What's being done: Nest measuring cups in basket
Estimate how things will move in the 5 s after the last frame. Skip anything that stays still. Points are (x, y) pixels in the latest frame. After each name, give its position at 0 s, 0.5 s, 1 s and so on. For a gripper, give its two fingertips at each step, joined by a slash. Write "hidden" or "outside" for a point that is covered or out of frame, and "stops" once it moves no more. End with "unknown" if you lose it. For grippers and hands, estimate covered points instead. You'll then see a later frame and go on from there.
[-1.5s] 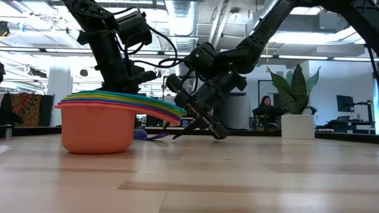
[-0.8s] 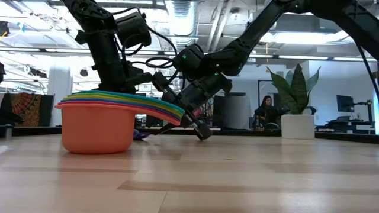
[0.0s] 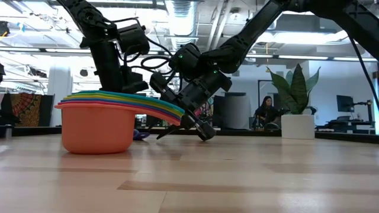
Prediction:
purple measuring cup: (137, 135) (139, 135) (142, 135) (141, 132) (150, 124) (156, 105) (154, 74) (146, 62) (136, 67) (124, 73) (118, 79)
robot's left gripper: (126, 123)/(126, 123) (127, 134)/(127, 134) (121, 137)/(121, 137) (122, 136)/(122, 136) (126, 112)/(126, 112) (126, 58)/(126, 58) (122, 53)/(122, 53) (114, 52)/(114, 52) (112, 53)/(112, 53) (110, 57)/(110, 57) (110, 56)/(110, 56)
robot's right gripper: (147, 133)/(156, 144) (152, 137)/(160, 145) (153, 138)/(160, 145) (154, 140)/(157, 142) (165, 137)/(165, 137) (183, 118)/(184, 118) (191, 88)/(192, 88) (191, 62)/(191, 62) (182, 71)/(183, 70) (177, 75)/(177, 74) (173, 83)/(175, 76)

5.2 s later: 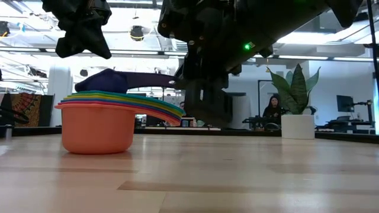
purple measuring cup: (117, 82) (117, 84) (117, 86) (117, 89) (115, 94) (114, 99) stops
robot's left gripper: (110, 56)/(110, 56) (110, 56)/(110, 56) (110, 56)/(110, 56) (110, 56)/(110, 56) (110, 56)/(110, 56) (111, 54)/(111, 54) (114, 54)/(120, 47) (118, 78)/(127, 74) (118, 114)/(128, 112) (137, 120)/(147, 115) (145, 71)/(151, 62)
robot's right gripper: (173, 85)/(175, 75) (171, 80)/(173, 63) (171, 80)/(173, 64) (172, 92)/(175, 68) (139, 64)/(156, 54) (138, 10)/(158, 23) (179, 38)/(187, 52) (210, 32)/(212, 50) (210, 48)/(212, 65) (209, 51)/(212, 68) (207, 53)/(210, 68)

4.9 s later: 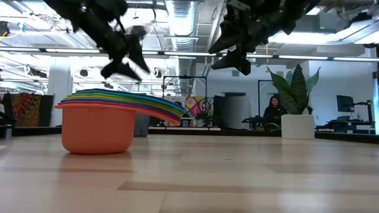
purple measuring cup: (114, 99) (114, 99) (114, 99) (114, 99) (114, 99) (114, 99) (115, 99) (119, 99) (123, 99) (130, 100) (135, 100)
stack of colorful measuring cups: (107, 120) (107, 120) (107, 120) (107, 120) (107, 120) (107, 120) (108, 120) (113, 120) (118, 120) (126, 120) (130, 117)
robot's left gripper: (142, 82)/(149, 75) (144, 56)/(148, 42) (113, 67)/(111, 49) (56, 85)/(39, 68) (89, 78)/(68, 67) (80, 86)/(65, 71) (70, 88)/(52, 77) (67, 107)/(46, 99) (82, 120)/(64, 114) (99, 119)/(87, 115) (105, 120)/(96, 118)
robot's right gripper: (207, 52)/(210, 68) (208, 59)/(213, 73) (211, 54)/(220, 81) (218, 57)/(235, 99) (182, 47)/(196, 96) (190, 72)/(197, 107) (186, 79)/(179, 93) (160, 112)/(156, 115) (157, 117)/(157, 119) (159, 119)/(157, 120) (165, 123)/(163, 122)

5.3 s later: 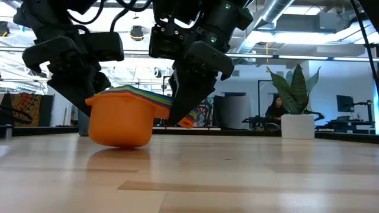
purple measuring cup: (137, 99) hidden hidden (146, 93) hidden hidden (121, 83) (121, 88) (127, 95) (130, 100) (132, 106)
stack of colorful measuring cups: (130, 115) (138, 109) (139, 108) (138, 97) (133, 80) (127, 82) (120, 92) (120, 98) (126, 104) (128, 109) (131, 114)
gray translucent basket: (114, 122) (114, 122) (114, 122) (114, 122) (114, 122) (114, 122) (114, 122) (114, 122) (114, 122) (120, 122) (127, 122)
robot's left gripper: (108, 121)/(101, 119) (110, 121)/(104, 119) (110, 120)/(105, 118) (107, 110)/(104, 106) (101, 56)/(105, 48) (102, 49)/(104, 46) (99, 41)/(99, 41) (98, 44)/(98, 44) stops
robot's right gripper: (166, 124)/(164, 123) (164, 123)/(164, 121) (165, 123)/(164, 122) (164, 119)/(164, 117) (151, 80)/(152, 78) (142, 83)/(142, 81) (138, 99)/(138, 96) (139, 92)/(140, 90) (147, 102)/(148, 99) (158, 111)/(159, 108) (153, 108)/(154, 105)

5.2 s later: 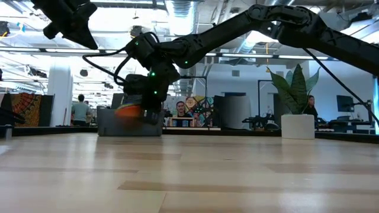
gray translucent basket: (130, 122) (133, 122) (134, 122) (135, 122) (138, 122) stops
robot's left gripper: (99, 46)/(99, 46) (99, 48)/(99, 48) (99, 47)/(99, 47) (99, 47)/(99, 47) (98, 48)/(98, 48) (98, 47)/(98, 47) (115, 25)/(115, 25) (139, 20)/(139, 20) (142, 17)/(142, 17) (131, 20)/(131, 20) (126, 40)/(126, 40)
robot's right gripper: (150, 111)/(151, 106) (147, 116)/(149, 106) (152, 116)/(154, 104) (146, 115)/(153, 104) (155, 120)/(164, 108) (138, 96)/(150, 93) (142, 16)/(150, 29) outside outside outside outside

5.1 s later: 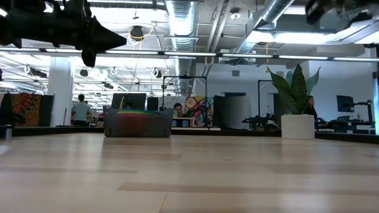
robot's left gripper: (126, 40)/(126, 40) (119, 35)/(119, 35) (103, 48)/(103, 48) (96, 58)/(96, 58) (94, 54)/(94, 54) (96, 50)/(96, 50) (97, 63)/(97, 63) stops
robot's right gripper: outside (302, 25)/(301, 26) (300, 39)/(300, 40) (304, 45)/(304, 46) (306, 47)/(305, 48) (307, 44)/(306, 45) (309, 45)/(305, 48) stops

